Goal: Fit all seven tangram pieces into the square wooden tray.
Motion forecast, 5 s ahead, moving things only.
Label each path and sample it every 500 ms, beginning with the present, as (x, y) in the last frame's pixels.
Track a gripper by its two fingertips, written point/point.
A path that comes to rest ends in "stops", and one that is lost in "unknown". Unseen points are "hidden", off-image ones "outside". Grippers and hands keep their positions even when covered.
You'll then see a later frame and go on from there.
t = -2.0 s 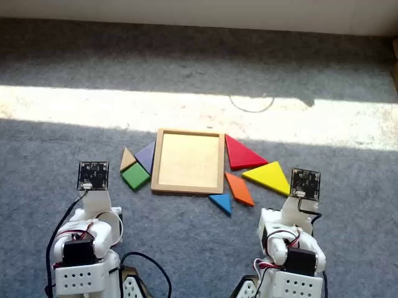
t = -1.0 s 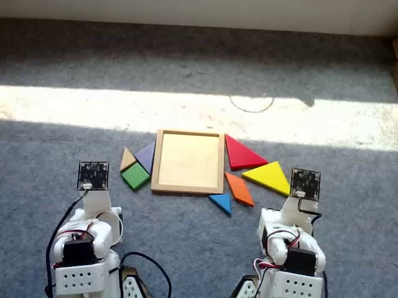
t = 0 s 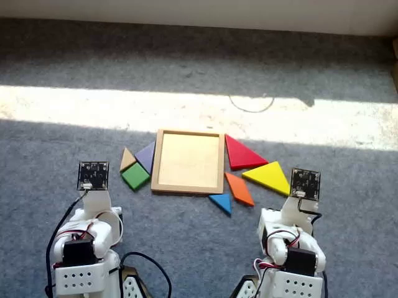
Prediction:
red large triangle: (242, 155) (242, 155) (242, 155) hidden hidden hidden (242, 155) (242, 155) (242, 155) (246, 155) (222, 151)
right gripper: (281, 219)/(287, 220) (285, 212)/(291, 211) (286, 197)/(292, 196) (264, 178)/(270, 175) (239, 165)/(245, 161) (231, 167)/(247, 153) (234, 163)/(255, 148) (236, 166)/(251, 148) (238, 166)/(249, 150) (240, 164)/(251, 150) (213, 153)/(228, 145)

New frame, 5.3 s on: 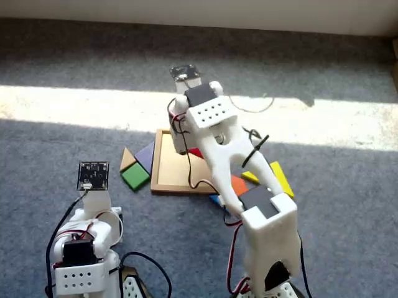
red large triangle: (208, 150) (199, 161) (207, 162) (210, 162) stops
right gripper: (197, 147)/(215, 143) (188, 158)/(206, 158) (193, 158)/(211, 158) (195, 156)/(214, 154) (200, 154)/(218, 149) (208, 152)/(222, 148) (212, 153)/(223, 151) (216, 153)/(228, 151) (226, 143)/(237, 141) (240, 146)/(252, 142) (256, 162)/(270, 152)

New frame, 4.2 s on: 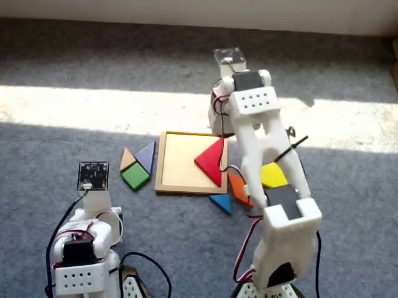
yellow large triangle: (271, 177) (271, 177) (271, 177) (271, 177) (271, 177) (271, 177) (270, 175) (269, 174) (259, 171) (237, 164) (216, 160)
right gripper: (230, 137)/(242, 135) (246, 152)/(260, 146) (263, 168)/(277, 156) (268, 177)/(283, 161) (265, 182)/(281, 163) (263, 184)/(280, 164) (263, 183)/(278, 163) (263, 182)/(276, 163) (255, 180)/(266, 160) (233, 174)/(243, 154) (213, 170)/(220, 150)

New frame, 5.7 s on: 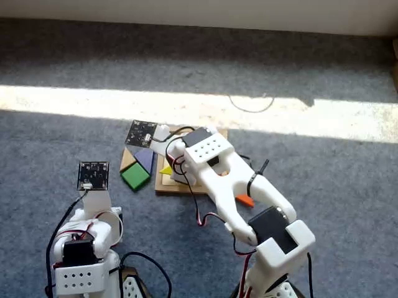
yellow large triangle: (188, 166) (186, 173) (186, 173) (187, 174) (192, 176) stops
orange parallelogram: (240, 189) (240, 189) (240, 189) (240, 189) (240, 189) hidden (240, 189) (241, 189) (241, 189) (240, 186) (228, 169)
right gripper: (187, 175)/(192, 155) (187, 179)/(193, 155) (183, 170)/(191, 151) (181, 174)/(189, 160) (189, 176)/(197, 163) (208, 176)/(217, 165) (227, 180)/(242, 173) (232, 184)/(247, 179) (233, 188)/(248, 184) (234, 186)/(247, 181) (223, 174)/(233, 164)

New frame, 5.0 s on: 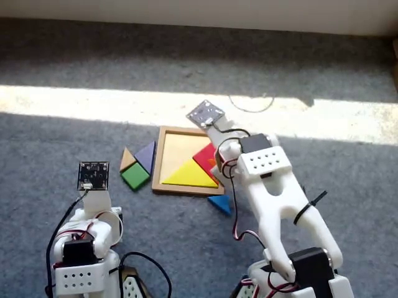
orange parallelogram: (228, 169) (204, 155) (196, 145) (193, 139) (190, 139) (188, 139) hidden hidden hidden (190, 139) (192, 140)
right gripper: (223, 174)/(233, 164) (202, 161)/(208, 149) (192, 150)/(201, 140) (188, 144)/(198, 135) (187, 145)/(194, 134) (186, 146)/(190, 133) (184, 147)/(192, 131) (181, 145)/(192, 135) (186, 150)/(197, 142) (198, 147)/(208, 140) (199, 142)/(209, 135)

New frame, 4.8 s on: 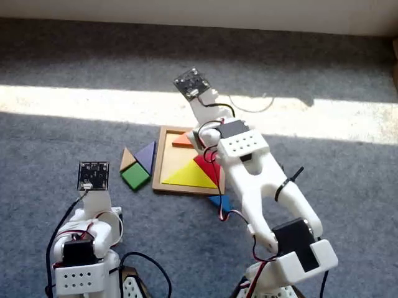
orange parallelogram: (192, 140) hidden hidden (206, 135) stops
blue small triangle: (221, 203) (221, 203) (221, 203) (221, 203) (221, 203) (221, 203) hidden hidden (210, 198) hidden hidden
right gripper: (203, 139)/(213, 132) (193, 146)/(204, 139) (198, 146)/(209, 139) (214, 141)/(226, 135) (220, 174)/(233, 166) (219, 205)/(234, 196) (213, 210)/(229, 198) (216, 206)/(227, 197) (208, 202)/(218, 194) (205, 204)/(215, 196) (202, 205)/(212, 197)

